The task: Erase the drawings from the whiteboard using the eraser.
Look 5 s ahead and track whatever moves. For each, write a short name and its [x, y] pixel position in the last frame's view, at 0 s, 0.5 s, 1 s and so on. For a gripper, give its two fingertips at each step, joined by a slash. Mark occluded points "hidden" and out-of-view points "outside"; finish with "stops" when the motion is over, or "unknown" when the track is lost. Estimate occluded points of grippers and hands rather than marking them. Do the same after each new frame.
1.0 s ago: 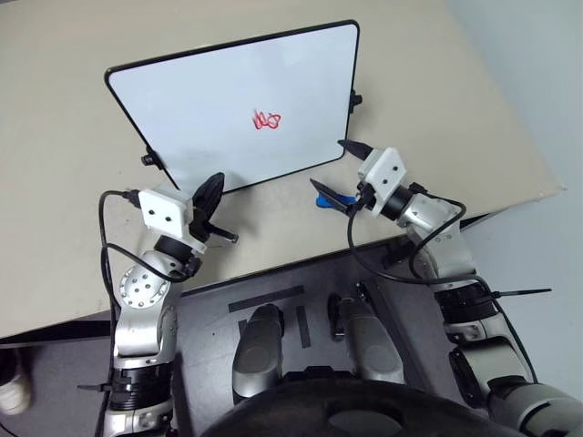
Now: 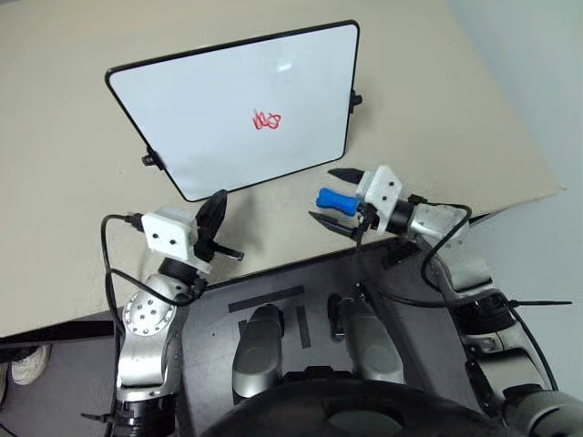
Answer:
blue bone-shaped eraser: [337, 201] [337, 201] [322, 181] [303, 160] [286, 133] [282, 131] [280, 121] [284, 123] [286, 126] [288, 125] [285, 121]
left gripper: [223, 189]/[227, 191] [233, 193]/[237, 195] [235, 188]/[239, 189] [236, 183]/[239, 184] [236, 178]/[240, 179] [237, 177]/[241, 178] [238, 175]/[241, 177] [238, 173]/[241, 174] stops
right gripper: [328, 171]/[308, 212] [333, 193]/[316, 231] [322, 175]/[307, 203] [306, 153]/[294, 171] [287, 127]/[283, 141] [280, 126]/[280, 140] [274, 116]/[277, 132] [279, 119]/[281, 134] [282, 123]/[284, 137] [282, 120]/[285, 136] [281, 117]/[283, 133]

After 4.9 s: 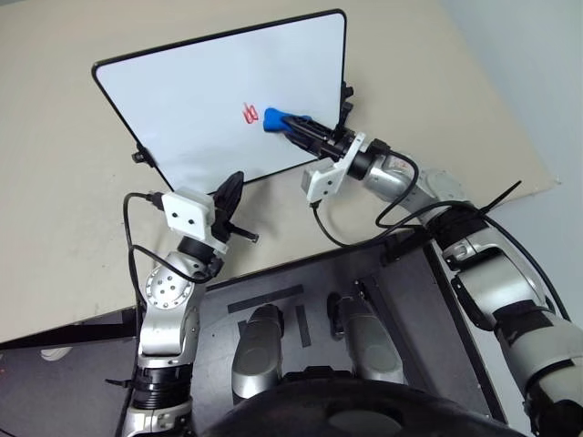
blue bone-shaped eraser: [286, 121] [282, 121] [270, 113] [268, 121] [272, 121] [275, 123] [277, 129] [282, 126] [287, 120] [274, 126] [266, 127]
right gripper: [281, 117]/[283, 133] [277, 117]/[279, 133] [265, 109]/[268, 125] [263, 117]/[266, 132] [268, 116]/[270, 133] [269, 119]/[272, 134] [272, 124]/[275, 140] [277, 122]/[280, 137] [282, 116]/[284, 131] [269, 123]/[271, 137] [260, 123]/[264, 138]

